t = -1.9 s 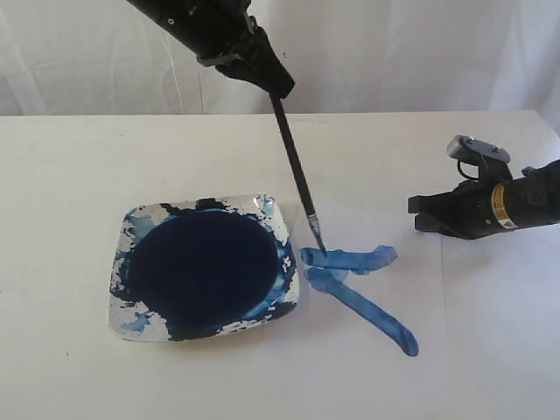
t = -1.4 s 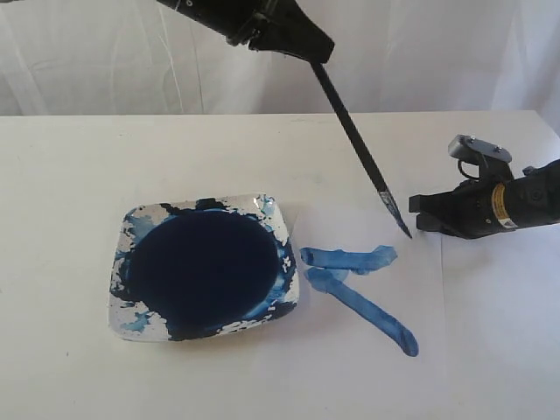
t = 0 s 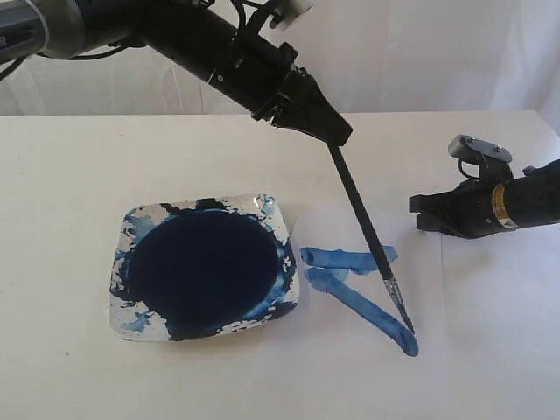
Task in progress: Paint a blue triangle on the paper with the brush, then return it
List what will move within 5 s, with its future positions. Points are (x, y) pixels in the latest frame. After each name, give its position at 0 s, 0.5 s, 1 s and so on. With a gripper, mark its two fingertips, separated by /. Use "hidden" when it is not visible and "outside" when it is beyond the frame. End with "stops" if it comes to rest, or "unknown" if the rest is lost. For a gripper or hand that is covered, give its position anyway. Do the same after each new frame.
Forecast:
black paintbrush: (367, 228) (370, 227) (372, 226) (370, 204) (366, 185) (359, 185) (341, 188) (317, 190) (293, 192) (275, 197) (272, 188)
square dish of blue paint: (203, 268) (203, 268) (203, 268) (203, 268) (203, 268) (203, 268) (203, 268) (203, 268) (203, 268) (189, 270) (166, 274)
robot's left gripper: (352, 82)/(362, 81) (354, 106)/(363, 105) (351, 91)/(361, 91) (346, 75)/(355, 75) (336, 60)/(346, 60) (331, 65)/(342, 66) (324, 67)/(334, 69) (299, 63)/(310, 65) (281, 61)/(292, 63) (267, 59)/(279, 63) (294, 41)/(304, 45)

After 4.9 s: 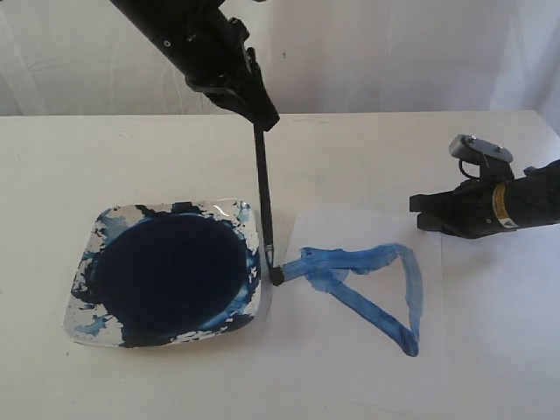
black paintbrush: (264, 199) (302, 140) (296, 122) (290, 105) (278, 91) (244, 86) (197, 87) (154, 110) (118, 142) (120, 177) (122, 212)
robot's left gripper: (279, 51)/(290, 56) outside outside outside outside outside outside outside outside outside (3, 105)/(20, 105)
robot's right gripper: (419, 225)/(419, 225) (424, 195)/(424, 195) (433, 174)/(434, 174) (452, 179)/(452, 179) (489, 202)/(489, 202) (540, 228)/(540, 228) (542, 243)/(542, 243) stops

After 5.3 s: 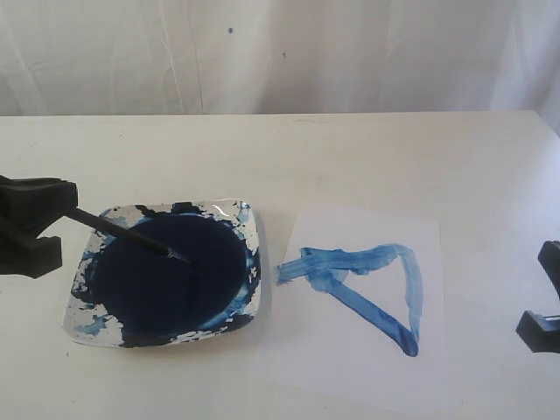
black paintbrush: (123, 233) (115, 227) (117, 230) (123, 238) (126, 234) (123, 222) (120, 203) (121, 190) (117, 204) (120, 214) (124, 221)
robot's left gripper: outside/(10, 125) outside/(10, 125) outside (14, 141)/(31, 140) (11, 141)/(29, 140) outside/(8, 116) outside outside (10, 164)/(18, 154) (8, 206)/(16, 196) (19, 222)/(26, 211)

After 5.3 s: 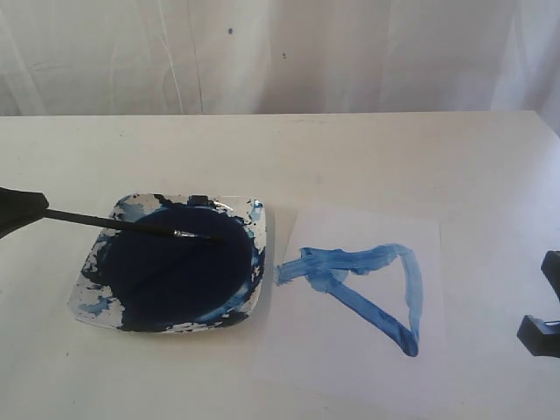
black paintbrush: (126, 226) (115, 236) (114, 246) (112, 243) (110, 240) (107, 244) (103, 252) stops
robot's left gripper: (19, 222)/(26, 210) outside/(12, 223) outside/(15, 225) outside/(16, 221) outside/(31, 198) outside/(9, 199) outside outside outside stops
robot's right gripper: (546, 255)/(546, 255) (546, 255)/(546, 255) (546, 255)/(546, 255) (546, 255)/(546, 255) (546, 255)/(546, 255) (546, 255)/(546, 255) (546, 255)/(546, 255) (542, 239)/(542, 239) (540, 226)/(540, 226) stops

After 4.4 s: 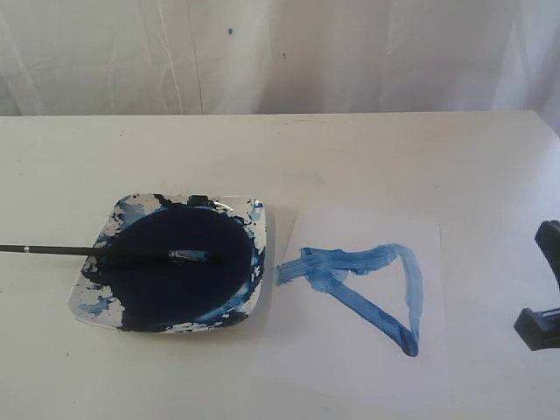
robot's right gripper: (540, 226)/(540, 226) (540, 226)/(540, 226) (540, 226)/(540, 226) (540, 226)/(540, 226) (540, 226)/(540, 226) (540, 226)/(540, 226) (540, 226)/(540, 226) outside outside outside outside

